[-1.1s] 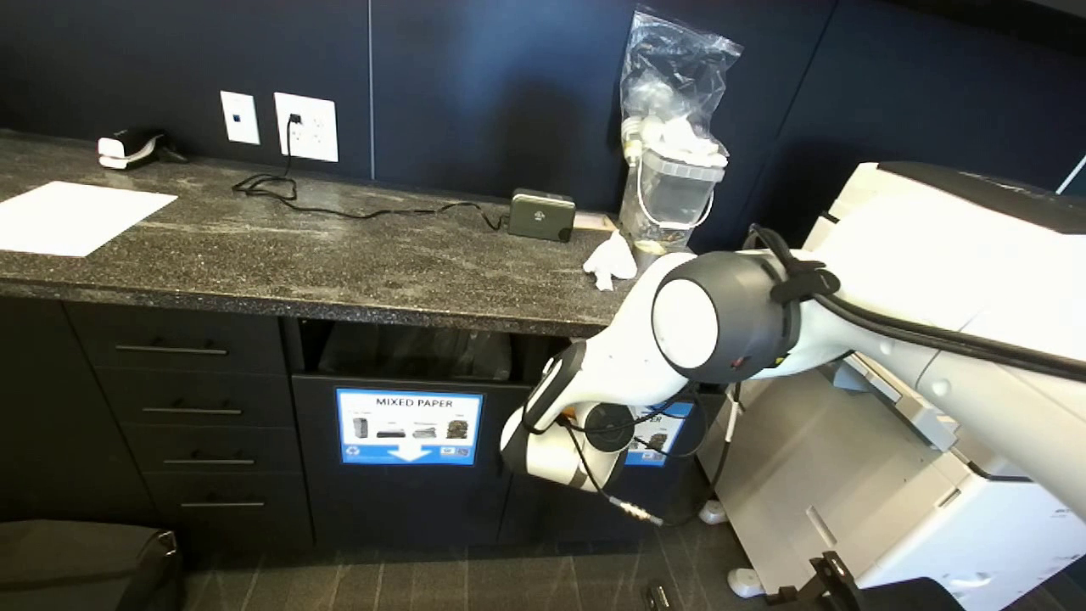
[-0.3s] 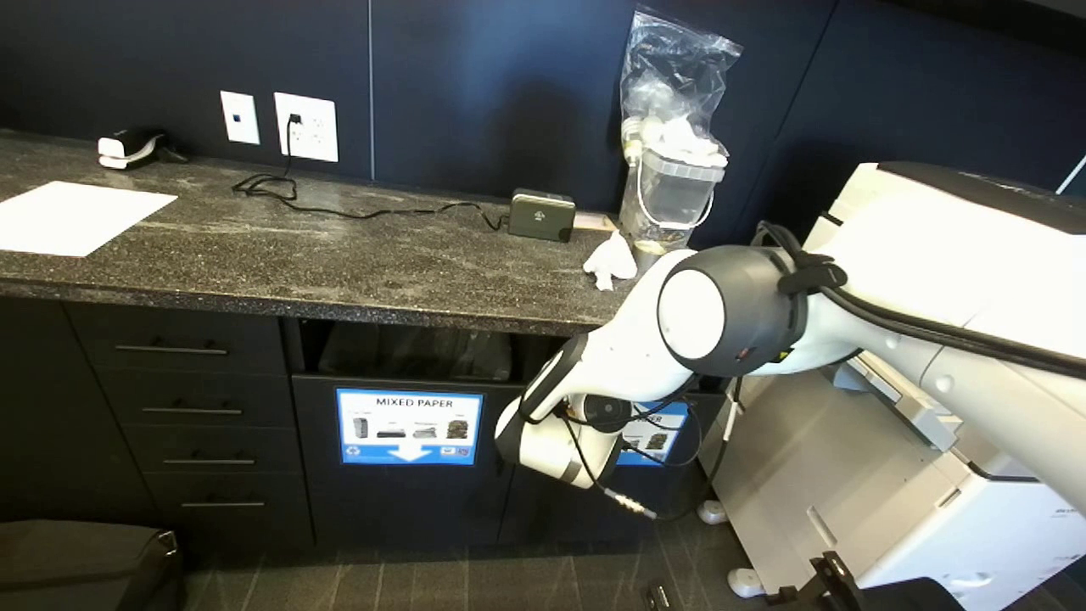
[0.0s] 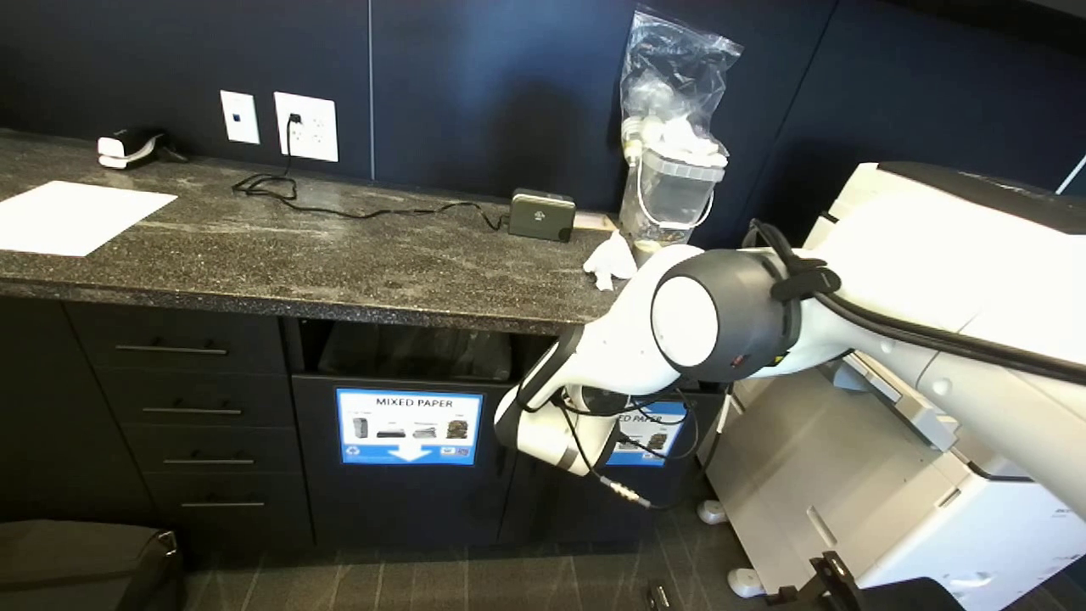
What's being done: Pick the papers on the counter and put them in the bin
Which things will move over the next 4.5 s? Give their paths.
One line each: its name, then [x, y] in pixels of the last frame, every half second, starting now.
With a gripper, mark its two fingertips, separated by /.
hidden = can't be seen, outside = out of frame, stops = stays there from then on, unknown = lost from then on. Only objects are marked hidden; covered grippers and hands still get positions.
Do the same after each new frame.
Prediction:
gripper: [594, 379]/[556, 369] [597, 355]/[561, 342] [609, 379]/[571, 373] [609, 381]/[571, 381] [595, 369]/[558, 364] [614, 362]/[577, 358] [643, 362]/[605, 361] [670, 349]/[629, 354] [751, 285]/[707, 298] [847, 251]/[790, 262]

